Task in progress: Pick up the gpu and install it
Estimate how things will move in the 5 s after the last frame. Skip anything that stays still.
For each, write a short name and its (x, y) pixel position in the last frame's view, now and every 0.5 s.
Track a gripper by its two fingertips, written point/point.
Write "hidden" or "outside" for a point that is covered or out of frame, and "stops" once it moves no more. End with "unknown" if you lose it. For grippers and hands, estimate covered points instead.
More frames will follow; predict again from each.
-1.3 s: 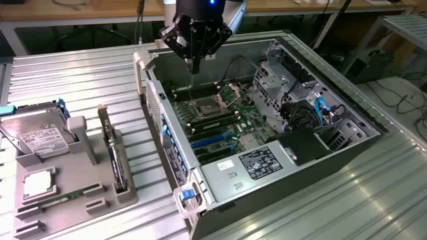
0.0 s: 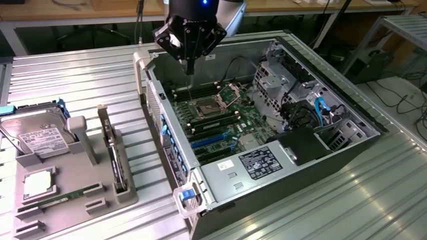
gripper: (189, 72)/(189, 72) (184, 73)/(183, 73) (183, 73)/(183, 73) (183, 73)/(182, 73) (182, 73)/(182, 73) (181, 74)/(181, 74) (181, 74)/(180, 74) (180, 74)/(179, 74) (179, 74)/(178, 74) stops

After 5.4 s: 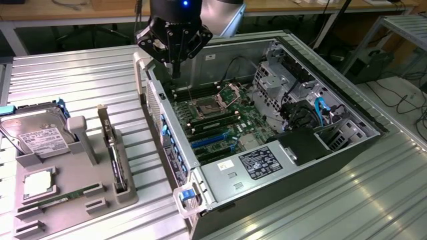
gripper: (175, 75)/(174, 76) (173, 76)/(172, 76) (171, 77)/(171, 77) (169, 77)/(169, 77) (167, 78)/(167, 78) (166, 78)/(166, 78) (164, 79)/(164, 79) (162, 79)/(162, 79) (161, 80)/(161, 80) (159, 80)/(159, 81) (158, 81)/(157, 81)

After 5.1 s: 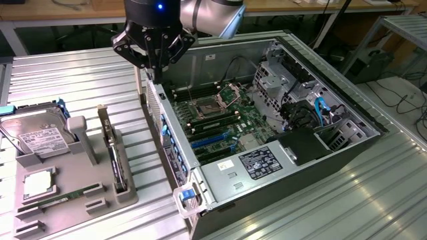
gripper: (157, 81)/(157, 81) (155, 82)/(155, 82) (153, 83)/(153, 83) (152, 83)/(152, 83) (150, 83)/(150, 84) (149, 84)/(149, 84) (147, 85)/(147, 85) (146, 85)/(146, 85) (144, 86)/(144, 86) (143, 87)/(142, 87) (141, 87)/(141, 87)

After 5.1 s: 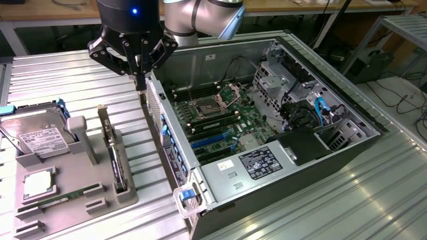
gripper: (141, 88)/(141, 88) (139, 88)/(139, 88) (137, 89)/(137, 89) (135, 90)/(135, 90) (134, 91)/(133, 91) (132, 92)/(131, 92) (130, 93)/(129, 93) (128, 94)/(128, 94) (127, 96)/(126, 96) (124, 98)/(123, 98) (121, 100)/(120, 100)

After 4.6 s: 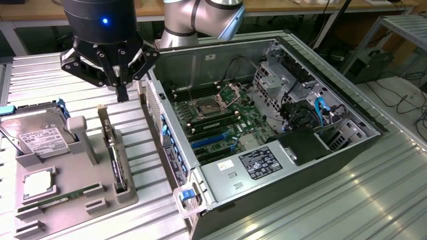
gripper: (123, 98)/(123, 98) (120, 100)/(120, 100) (118, 101)/(117, 101) (115, 102)/(115, 102) (115, 103)/(115, 103) (115, 103)/(115, 103) (115, 103)/(114, 103) (109, 104)/(109, 104) (103, 106)/(102, 106) stops

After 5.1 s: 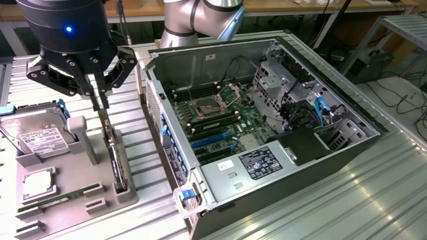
gripper: (105, 106)/(99, 107) (112, 104)/(91, 108) (119, 101)/(82, 109) (120, 105)/(83, 113) (121, 108)/(84, 117) (121, 110)/(85, 118) (121, 111)/(85, 120) (121, 111)/(86, 121) stops

